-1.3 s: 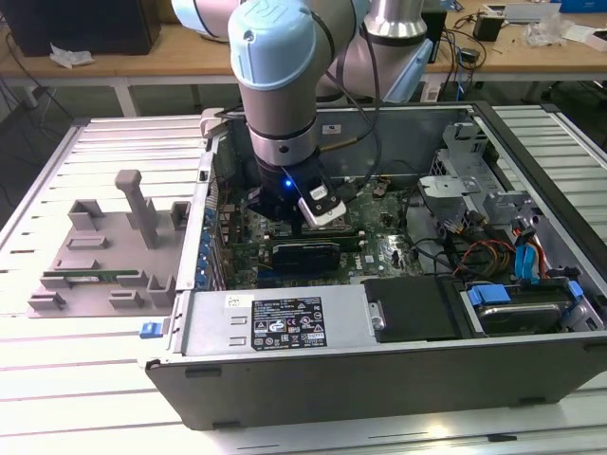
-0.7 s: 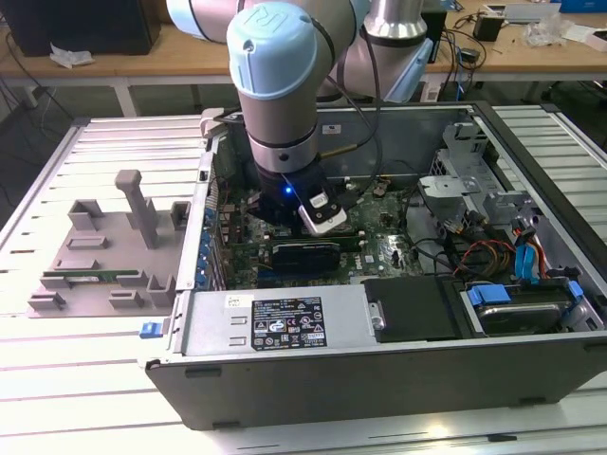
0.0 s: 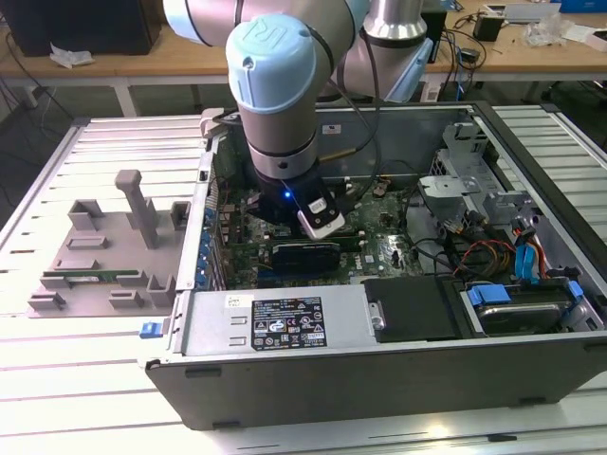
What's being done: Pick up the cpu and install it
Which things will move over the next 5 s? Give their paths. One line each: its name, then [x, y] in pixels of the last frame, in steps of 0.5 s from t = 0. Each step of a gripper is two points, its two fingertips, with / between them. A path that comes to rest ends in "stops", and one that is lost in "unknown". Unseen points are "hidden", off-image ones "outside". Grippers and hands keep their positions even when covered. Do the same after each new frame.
gripper: [297, 231]/[296, 231] [296, 230]/[295, 230] [295, 229]/[294, 229] [294, 229]/[294, 229] [294, 229]/[294, 229] [294, 229]/[294, 229] [294, 226]/[294, 226] [295, 218]/[294, 218] [300, 222]/[299, 222] [316, 219]/[316, 219] [321, 211]/[320, 211]

